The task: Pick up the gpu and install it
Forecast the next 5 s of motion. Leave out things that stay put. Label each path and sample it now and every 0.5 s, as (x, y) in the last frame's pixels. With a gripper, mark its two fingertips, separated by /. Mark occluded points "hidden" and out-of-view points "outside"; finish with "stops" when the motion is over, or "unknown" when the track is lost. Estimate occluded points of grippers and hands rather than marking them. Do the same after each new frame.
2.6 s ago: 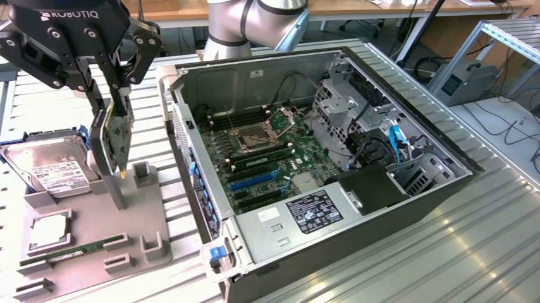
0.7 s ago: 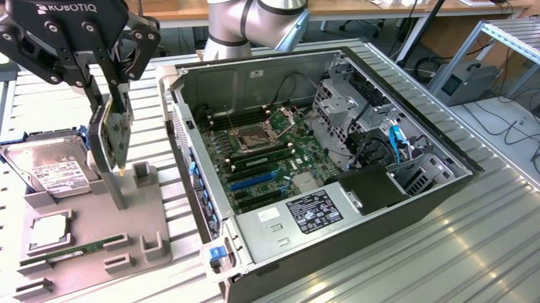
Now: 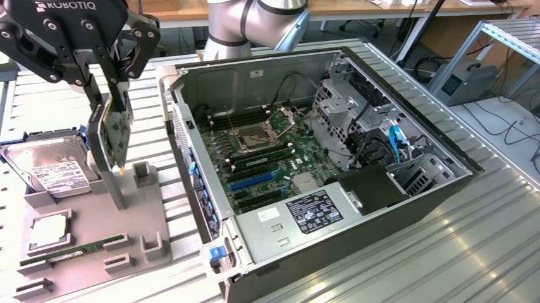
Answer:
green and black graphics card: (110, 132) (109, 131) (108, 130) (108, 129) (108, 128) (107, 126) (106, 124) (105, 123) (105, 122) (106, 121) (110, 120)
gripper: (120, 106)/(103, 107) (119, 105)/(102, 106) (119, 103)/(102, 105) (119, 102)/(101, 104) (118, 101)/(101, 102) (117, 98)/(100, 100) (117, 97)/(99, 98) (116, 95)/(98, 96) (116, 93)/(98, 95) (116, 93)/(98, 94) (121, 92)/(103, 94)

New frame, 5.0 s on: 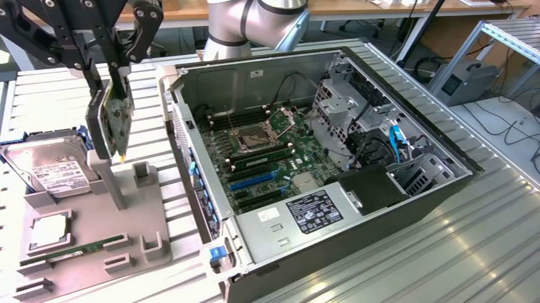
green and black graphics card: (110, 120) (118, 118) (125, 117) (132, 115) (138, 114) (145, 113) (150, 112) (155, 111) (159, 110) (164, 108) (169, 107)
gripper: (121, 92)/(103, 94) (129, 91)/(111, 92) (137, 90)/(120, 91) (144, 89)/(127, 90) (149, 88)/(133, 89) (155, 88)/(139, 89) (159, 87)/(143, 88) (164, 86)/(147, 87) (168, 86)/(152, 87) (172, 85)/(156, 86) (177, 84)/(161, 85)

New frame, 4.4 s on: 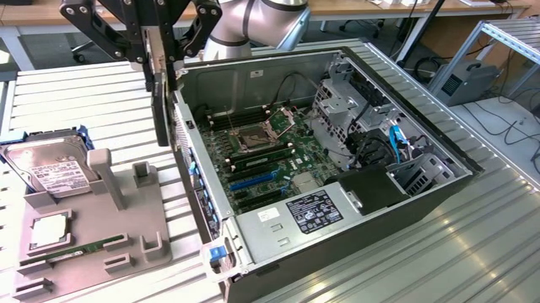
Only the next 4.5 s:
green and black graphics card: (163, 109) (168, 108) (173, 106) (178, 105) (184, 104) (190, 103) (195, 102) (199, 101) (203, 100) (208, 99)
gripper: (171, 85)/(155, 86) (176, 85)/(160, 86) (180, 84)/(165, 85) (184, 83)/(169, 84) (189, 83)/(174, 84) (194, 82)/(179, 83) (199, 81)/(184, 82) (203, 81)/(188, 82) (207, 80)/(193, 81) (211, 80)/(196, 80)

